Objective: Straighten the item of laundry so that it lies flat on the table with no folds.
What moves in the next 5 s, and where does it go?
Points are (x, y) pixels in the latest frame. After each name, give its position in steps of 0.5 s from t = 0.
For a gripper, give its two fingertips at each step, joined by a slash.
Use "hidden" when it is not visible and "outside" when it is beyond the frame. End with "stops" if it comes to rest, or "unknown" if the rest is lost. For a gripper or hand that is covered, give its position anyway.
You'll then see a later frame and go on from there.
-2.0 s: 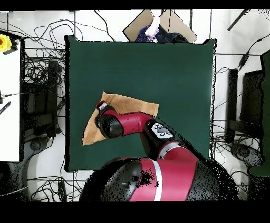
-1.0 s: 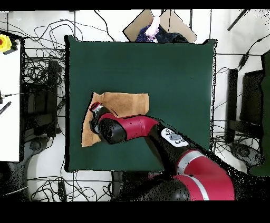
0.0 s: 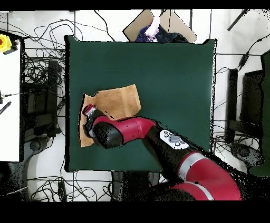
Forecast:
tan towel: (107, 114) (103, 112) (98, 112) (92, 111) (90, 111) stops
gripper: (88, 108)/(88, 108) (88, 108)/(88, 108) (77, 113)/(77, 113) (65, 116)/(65, 116) (65, 116)/(65, 116) (66, 114)/(68, 115) (64, 112)/(71, 116) (65, 111)/(71, 114) (72, 112)/(79, 116) (78, 111)/(85, 115) (89, 108)/(95, 112)

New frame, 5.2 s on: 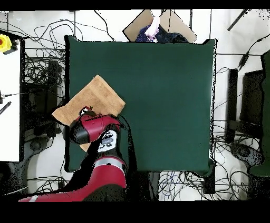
gripper: (92, 109)/(98, 113) (93, 110)/(99, 114) (98, 109)/(104, 114) (111, 108)/(116, 113) (115, 109)/(120, 115) (115, 112)/(120, 118) (114, 112)/(119, 117) (109, 113)/(114, 118) (108, 114)/(113, 118) (111, 116)/(111, 116) (110, 116)/(110, 116)

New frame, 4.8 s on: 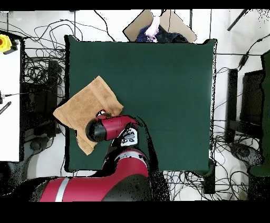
tan towel: (89, 114) (91, 114) (108, 115) (121, 121) (128, 125) (129, 126) (129, 126) (126, 125) (124, 125) (129, 126) (129, 126)
gripper: (110, 116)/(110, 116) (111, 116)/(111, 116) (127, 116)/(127, 116) (144, 124)/(144, 124) (149, 128)/(149, 128) (144, 126)/(150, 131) (142, 127)/(147, 132) (132, 128)/(138, 132) (118, 131)/(125, 134) (118, 133)/(124, 136) (118, 133)/(124, 136)

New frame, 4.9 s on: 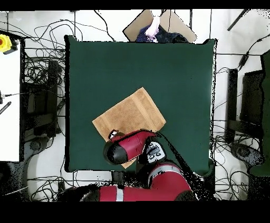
tan towel: (129, 126) (129, 126) (129, 126) (129, 126) (128, 126) (128, 127) (126, 128) (123, 130) (120, 132) (118, 133) (116, 133)
gripper: (118, 133)/(124, 136) (116, 134)/(123, 137) (113, 137)/(119, 140) (113, 137)/(119, 140) (112, 137)/(118, 141) (112, 137)/(117, 141) (110, 138)/(115, 142) (106, 140)/(111, 145) (102, 141)/(107, 146) (100, 142)/(105, 146) (98, 141)/(103, 146)

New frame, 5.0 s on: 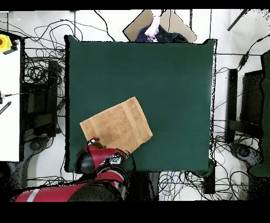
gripper: (98, 141)/(103, 146) (99, 141)/(104, 146) (99, 141)/(104, 146) (99, 141)/(104, 145) (99, 141)/(104, 145) (99, 140)/(103, 145) (99, 140)/(103, 145) (98, 140)/(103, 145) (98, 140)/(103, 146) (96, 135)/(101, 141) (99, 129)/(103, 135)

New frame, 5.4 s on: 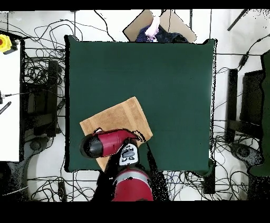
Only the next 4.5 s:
gripper: (105, 134)/(111, 139) (106, 135)/(113, 138) (88, 132)/(95, 132) (86, 139)/(93, 139) (87, 139)/(94, 138) (88, 139)/(96, 138) stops

